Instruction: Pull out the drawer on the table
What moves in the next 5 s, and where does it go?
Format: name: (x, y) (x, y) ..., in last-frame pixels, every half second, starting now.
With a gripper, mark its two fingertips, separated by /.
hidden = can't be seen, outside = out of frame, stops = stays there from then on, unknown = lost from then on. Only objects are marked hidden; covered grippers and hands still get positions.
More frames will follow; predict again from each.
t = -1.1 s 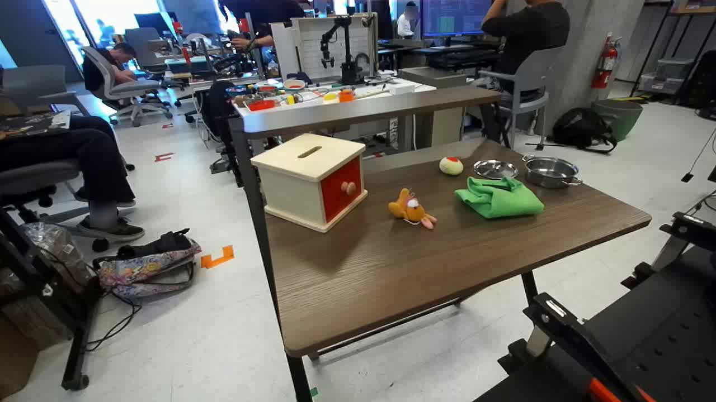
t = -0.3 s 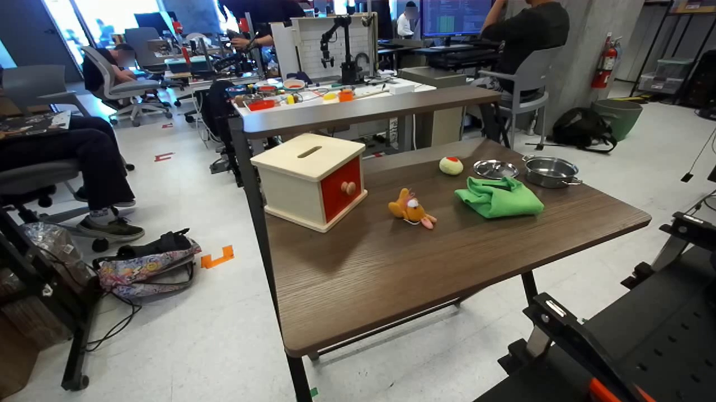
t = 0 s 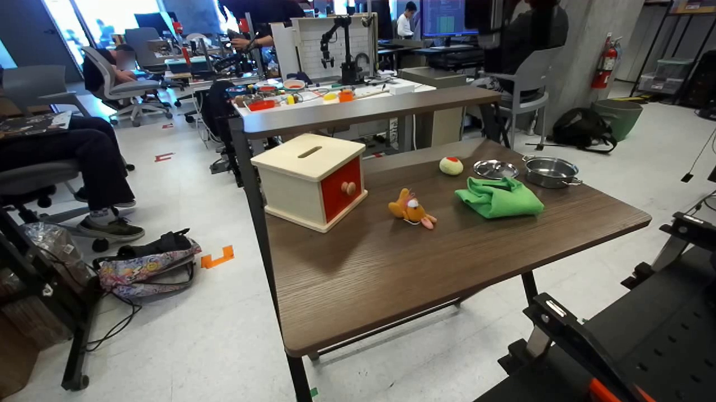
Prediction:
wooden drawer with red front: (318, 182) (318, 182) (318, 182) (318, 182) (318, 182) (318, 182) (318, 182) (318, 182) (321, 184) (333, 188) (348, 193)
gripper: (539, 47)/(498, 71) (483, 120)/(457, 148) (437, 148)/(418, 176) (395, 170)/(378, 198) (375, 183)/(356, 210) (358, 183)/(341, 200) (355, 191)/(348, 197) (355, 191)/(348, 197) (360, 192)/(352, 198) (375, 197)/(367, 203) (391, 202)/(383, 209)

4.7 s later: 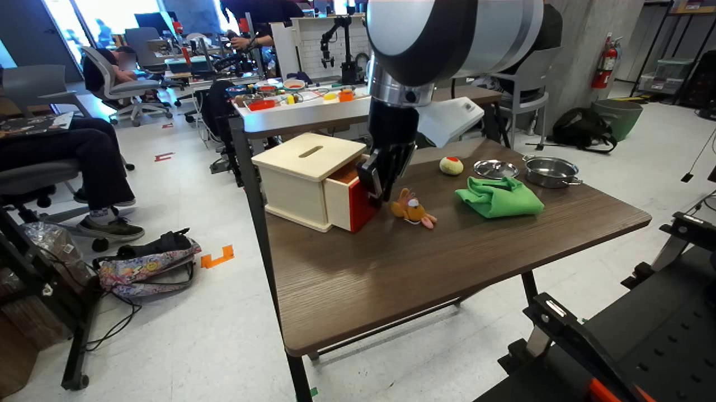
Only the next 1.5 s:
wooden drawer with red front: (341, 191) (354, 194) stops
gripper: (383, 199)/(375, 206) (397, 203)/(389, 210) (423, 192)/(399, 209) (438, 185)/(410, 204)

